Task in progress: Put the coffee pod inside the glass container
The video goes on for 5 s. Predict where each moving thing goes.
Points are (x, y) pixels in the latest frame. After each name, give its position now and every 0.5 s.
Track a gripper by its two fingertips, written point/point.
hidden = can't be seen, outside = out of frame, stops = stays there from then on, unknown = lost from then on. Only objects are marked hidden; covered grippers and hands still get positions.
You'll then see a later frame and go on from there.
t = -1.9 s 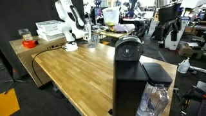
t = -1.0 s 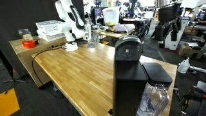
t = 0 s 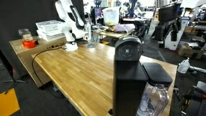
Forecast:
gripper: (172, 41)/(162, 47) (171, 40)/(160, 46) (164, 38)/(152, 40) (163, 38)/(150, 40) (162, 38)/(149, 39) (162, 36)/(149, 36) (162, 36)/(148, 36) (160, 40)/(146, 40) (151, 40)/(139, 39) stops

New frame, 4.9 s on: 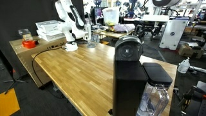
gripper: (150, 40)/(139, 39) (162, 37)/(150, 36) (166, 38)/(154, 38) (168, 42)/(155, 42) (158, 47)/(146, 47) (155, 48)/(144, 47) (155, 49)/(144, 48) (155, 52)/(144, 51) (153, 54)/(142, 54) (152, 54)/(142, 54) (152, 56)/(142, 56)

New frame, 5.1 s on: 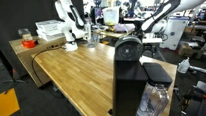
white coffee pod: hidden hidden hidden hidden (143, 62) (141, 60) (140, 55) (143, 58) (147, 59) (149, 61) (149, 62)
gripper: (152, 57)/(142, 57) (150, 60)/(141, 61) (149, 63)/(140, 63) (147, 64)/(140, 64) (147, 63)/(142, 63) (144, 60)/(139, 60) (142, 54)/(137, 54) (146, 57)/(141, 57) (151, 59)/(145, 59) (154, 61)/(148, 61) (154, 63)/(148, 63)

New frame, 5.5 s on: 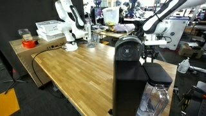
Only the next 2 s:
gripper: (152, 63)/(146, 64) (153, 63)/(144, 63) (153, 63)/(144, 63) (156, 63)/(145, 63) (160, 61)/(148, 62)

